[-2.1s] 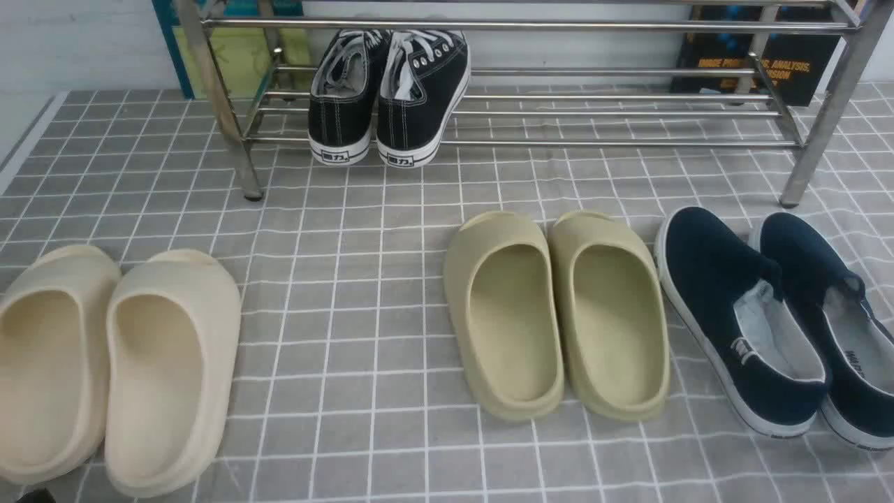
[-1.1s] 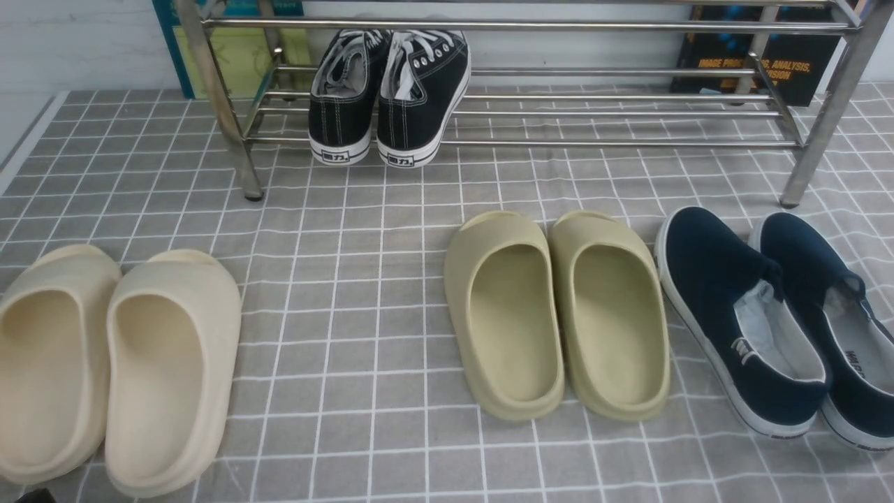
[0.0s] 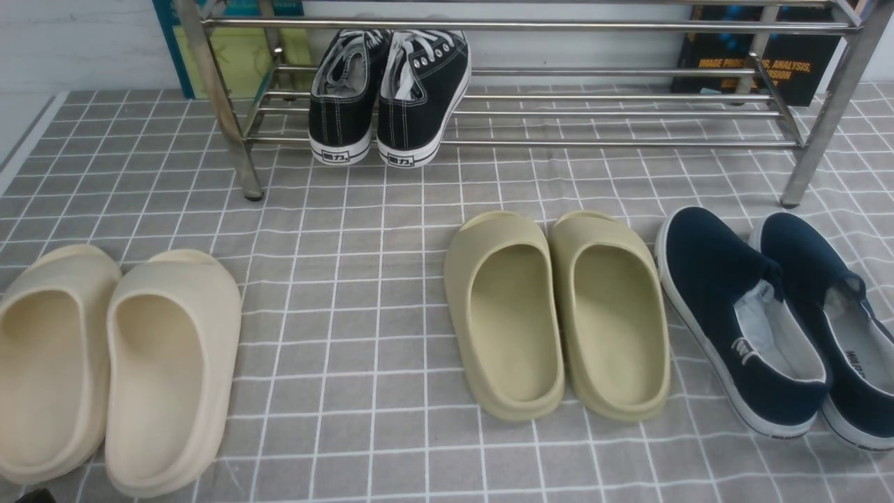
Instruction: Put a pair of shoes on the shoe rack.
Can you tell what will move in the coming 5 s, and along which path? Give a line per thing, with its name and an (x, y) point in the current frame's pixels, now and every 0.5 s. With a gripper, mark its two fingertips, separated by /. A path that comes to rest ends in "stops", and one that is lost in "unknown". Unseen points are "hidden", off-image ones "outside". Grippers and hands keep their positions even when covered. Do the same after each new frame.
navy slip-on shoe: (740, 320) (740, 320) (740, 320) (740, 320) (740, 320) (740, 320) (740, 320) (752, 278) (736, 190) (675, 133) (652, 110)
robot's right gripper: outside outside outside outside outside (823, 321)/(824, 321) (732, 383)/(772, 360) (752, 389)/(756, 387) (718, 263)/(723, 261) (661, 202)/(665, 200) (625, 168)/(629, 166)

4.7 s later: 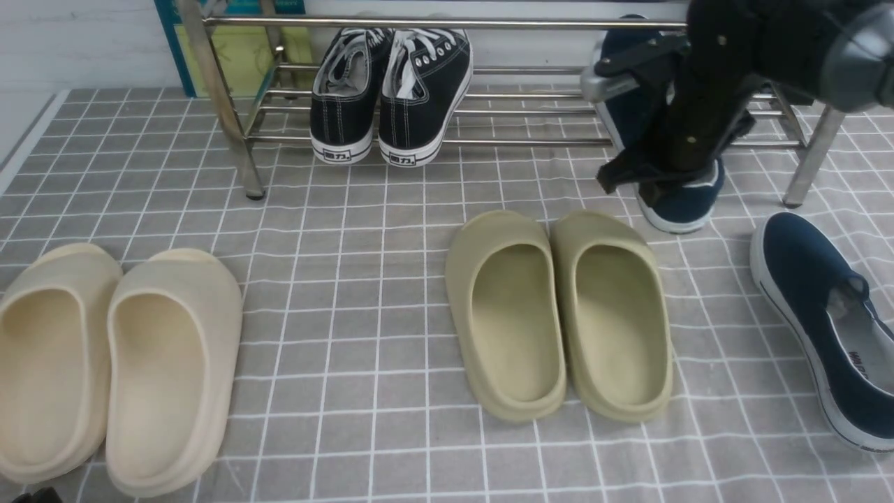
navy slip-on shoe: (657, 124) (650, 102) (645, 92) (643, 98) (640, 104) (637, 109) (617, 89) stops
robot's right gripper: (647, 195)/(651, 193) (624, 162)/(628, 161) (627, 152)/(636, 148) (631, 153)/(668, 139) (707, 151)/(723, 144) (686, 176)/(686, 176) (655, 143)/(655, 143) (666, 119)/(668, 119) (828, 128)/(834, 127) (869, 359)/(889, 354) (821, 394)/(875, 378)

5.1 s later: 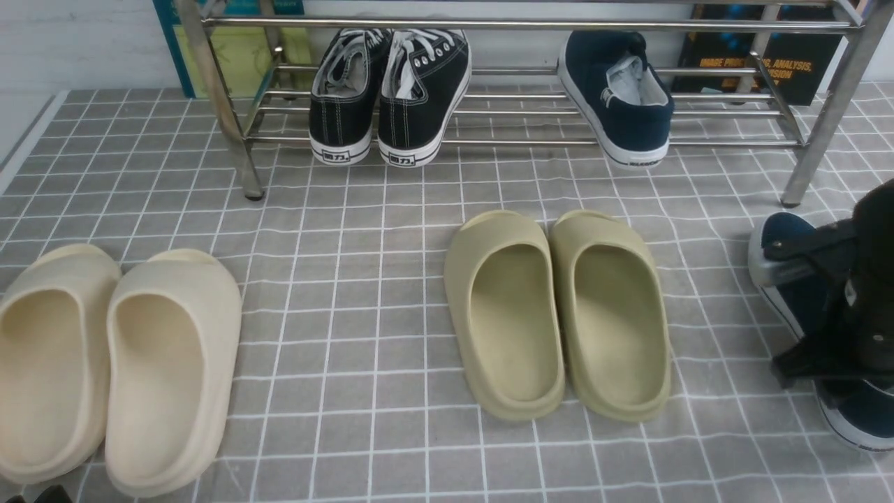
navy slip-on shoe: (833, 330) (844, 314) (811, 202) (757, 152) (725, 120) (709, 101) (704, 94) stops
robot's right gripper: (825, 399)/(868, 386) (861, 377)/(866, 376) (816, 269)/(821, 268) (756, 214)/(760, 213) (720, 170)/(724, 168) (700, 149)/(703, 148) (717, 118)/(756, 101) (755, 192)/(772, 185) (725, 159)/(725, 159) (753, 108)/(753, 108) outside

